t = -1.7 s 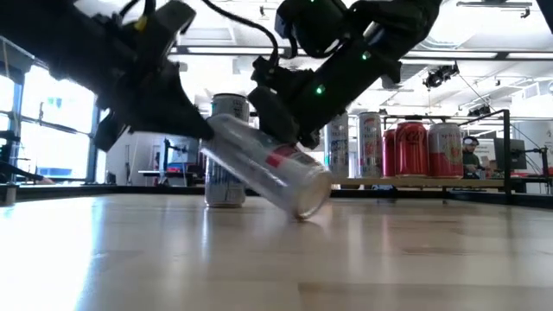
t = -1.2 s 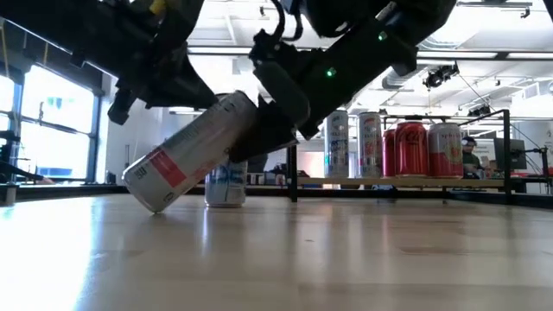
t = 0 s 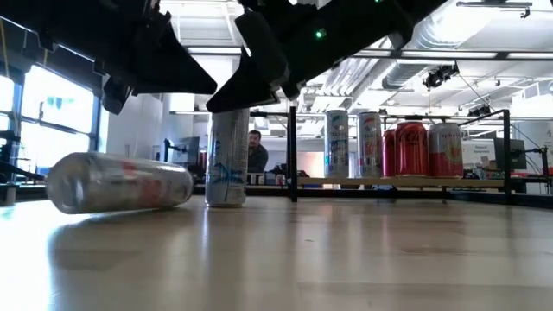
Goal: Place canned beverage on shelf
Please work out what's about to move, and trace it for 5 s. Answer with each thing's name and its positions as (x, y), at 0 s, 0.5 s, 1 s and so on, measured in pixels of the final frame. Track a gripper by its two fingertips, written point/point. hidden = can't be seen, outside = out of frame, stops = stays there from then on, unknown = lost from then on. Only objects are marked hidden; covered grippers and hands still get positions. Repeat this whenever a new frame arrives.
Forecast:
white slim can with red band: (118, 182) (86, 183) (57, 184) (41, 182) (36, 182) (39, 182) (35, 146) (27, 86) (19, 26) hidden hidden
robot's left gripper: (216, 88)/(216, 88) (172, 88)/(172, 88) (111, 134)/(116, 125) (91, 119)/(105, 116) (64, 161)/(88, 159) (56, 197)/(79, 196) (72, 186)/(76, 180) (129, 55)/outside outside outside outside
robot's right gripper: (213, 107)/(213, 107) (242, 141)/(242, 141) (273, 182)/(273, 182) (285, 189)/(285, 189) (285, 189)/(285, 189) (285, 190)/(285, 190) (287, 185)/(287, 185) (283, 45)/(277, 46) outside outside outside

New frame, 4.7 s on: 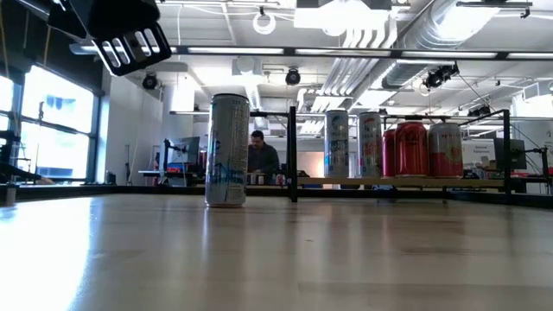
white slim can with red band: hidden hidden hidden (25, 4) (31, 5) (33, 5) (34, 6) (37, 7) (37, 7) (29, 5) (21, 4)

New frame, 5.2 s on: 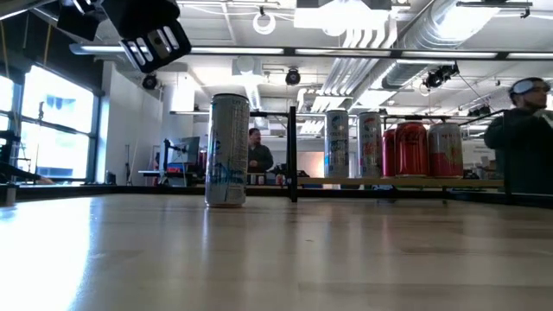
white slim can with red band: (17, 3) (42, 10) (86, 19) (230, 35) (356, 70) (365, 94) (373, 118) (379, 138) stops
robot's left gripper: outside outside (202, 17)/outside (210, 31)/outside (188, 45)/(177, 18) (173, 29)/(172, 28) (172, 23)/(172, 23) (172, 23)/(172, 23) (172, 22)/(172, 22) (172, 17)/(171, 17) (171, 17)/(171, 16)
robot's right gripper: outside outside outside outside (374, 39)/(366, 52) (388, 80)/(384, 83) (389, 98)/(388, 99) (381, 113)/(380, 115) stops

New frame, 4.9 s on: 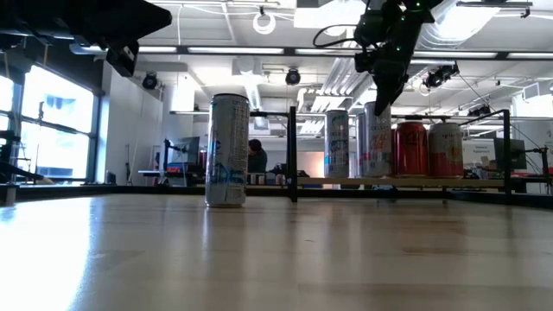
white slim can with blue print: (227, 150) (227, 150) (227, 150) (227, 150) (227, 150) (227, 150) (228, 150) (233, 149) (239, 149) stops
robot's left gripper: (171, 17)/(171, 17) (171, 16)/(171, 16) (171, 14)/(171, 14) (169, 12)/(169, 12) (172, 37)/(172, 37) (179, 114)/(179, 114) (204, 135)/(204, 135) (220, 144)/(220, 144) (219, 140)/(219, 140) (216, 137)/(216, 137) (226, 123)/(226, 123)
robot's right gripper: (376, 115)/(379, 117) (381, 116)/(382, 118) (380, 117)/(382, 117) (375, 98)/(377, 98) (354, 43)/(360, 56) (309, 63)/(309, 64) (248, 96)/(248, 96) (224, 105)/(224, 105) (250, 139)/(250, 139) (286, 101)/(286, 101) (280, 89)/(281, 90)

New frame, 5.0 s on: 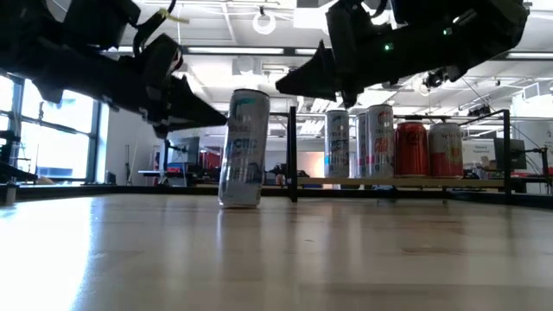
white slim can with blue print: (244, 149) (247, 149) (247, 149) (244, 150) (243, 145) (254, 117) (318, 81) (337, 100) (345, 133) (345, 139) (344, 140)
robot's left gripper: (226, 123)/(226, 123) (227, 119)/(227, 119) (226, 123)/(226, 123) (227, 123)/(227, 123) (227, 123)/(227, 123) (219, 101)/(219, 101) stops
robot's right gripper: (280, 89)/(281, 90) (272, 87)/(283, 100) (263, 96)/(271, 110) (230, 97)/(240, 108) (231, 100)/(240, 109) (241, 59)/(251, 72) (297, 13)/(305, 27) (332, 79)/(344, 84) (336, 97)/(348, 102) (331, 108)/(344, 111) (329, 106)/(346, 111)

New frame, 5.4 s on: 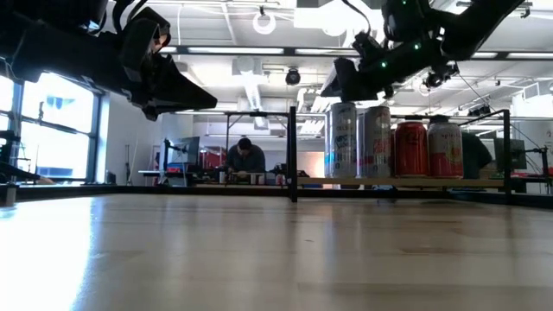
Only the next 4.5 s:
robot's left gripper: (217, 103)/(217, 103) (217, 104)/(217, 104) (217, 104)/(217, 104) (218, 105)/(218, 105) (214, 102)/(214, 102) (206, 85)/(206, 85) (202, 62)/(202, 62) (177, 84)/(177, 84) (165, 89)/(165, 89) (151, 81)/(151, 81)
robot's right gripper: (323, 96)/(340, 100) (337, 79)/(347, 78) (349, 120)/(349, 120) (347, 124)/(347, 124) (344, 115)/(344, 115) (349, 115)/(349, 115) (378, 111)/(378, 111) (401, 113)/(401, 113) (415, 113)/(415, 113) (421, 87)/(421, 87)

